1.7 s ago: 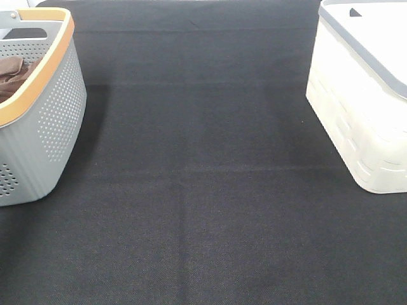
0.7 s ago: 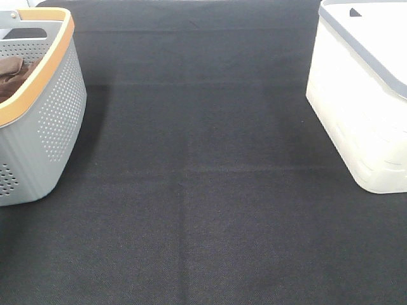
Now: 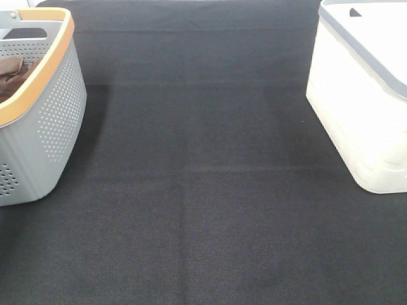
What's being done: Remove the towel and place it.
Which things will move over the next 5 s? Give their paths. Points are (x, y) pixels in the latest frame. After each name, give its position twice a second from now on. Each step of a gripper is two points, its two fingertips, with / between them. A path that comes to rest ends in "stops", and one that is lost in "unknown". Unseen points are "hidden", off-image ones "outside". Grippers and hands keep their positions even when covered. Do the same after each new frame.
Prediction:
brown towel: (8, 88) (8, 87) (8, 85) (14, 54) (38, 36) (84, 26) (173, 47) (175, 43) (174, 45) (173, 47) (179, 51)
right gripper: outside outside outside outside outside outside outside (215, 19)/(213, 3) (209, 30)/(205, 6) (204, 41)/(197, 8) (200, 52)/(192, 10)

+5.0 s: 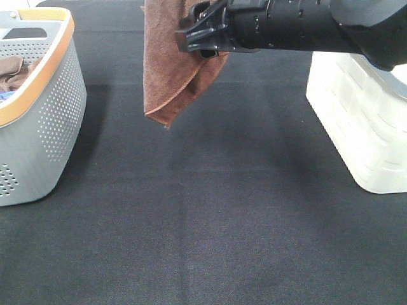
brown towel: (179, 51) (175, 48) (178, 49) (178, 49) (179, 49) (176, 48) (178, 48) (179, 48) (178, 48) (170, 57) (160, 86)
right gripper: (200, 52)/(192, 10) (203, 26)/(192, 2) (176, 48)/(165, 7) (174, 47)/(164, 5) (181, 43)/(173, 7) (189, 40)/(183, 9) (198, 30)/(196, 10) (218, 20)/(219, 14) (225, 17)/(226, 13) (210, 35)/(212, 30) (160, 78)/(162, 73)

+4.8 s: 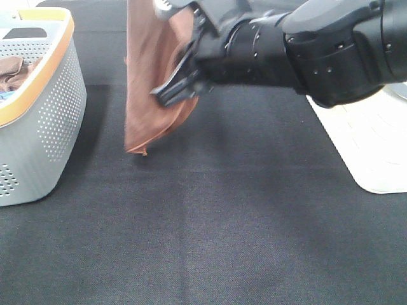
brown towel: (160, 76) (159, 100) (172, 95) (204, 77) (205, 54) (206, 42) (215, 56) (215, 85) (216, 114) (214, 134) (212, 148)
left gripper: outside outside outside outside outside outside (122, 31)/(126, 28) (121, 86)/(126, 84) (121, 141)/(126, 140) (117, 184)/(121, 183) (105, 197)/(119, 202)
right gripper: (177, 64)/(179, 58) (135, 100)/(138, 95) (184, 84)/(186, 79) (263, 28)/(263, 23) outside outside (280, 36)/(284, 35) (285, 86)/(290, 85) (291, 135)/(296, 135) (294, 169)/(299, 169) (287, 179)/(302, 176)

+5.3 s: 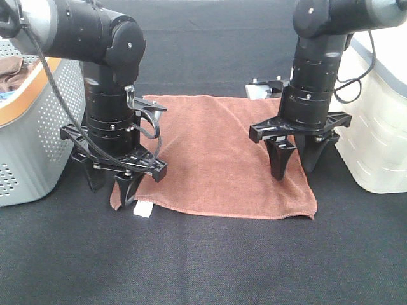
left gripper: (94, 192)/(123, 207) (88, 153)/(122, 168) (29, 59)/(76, 74) outside outside outside outside outside outside outside outside
right gripper: (278, 180)/(309, 172) (270, 148)/(304, 144) (288, 105)/(325, 101) outside outside outside outside outside outside outside outside

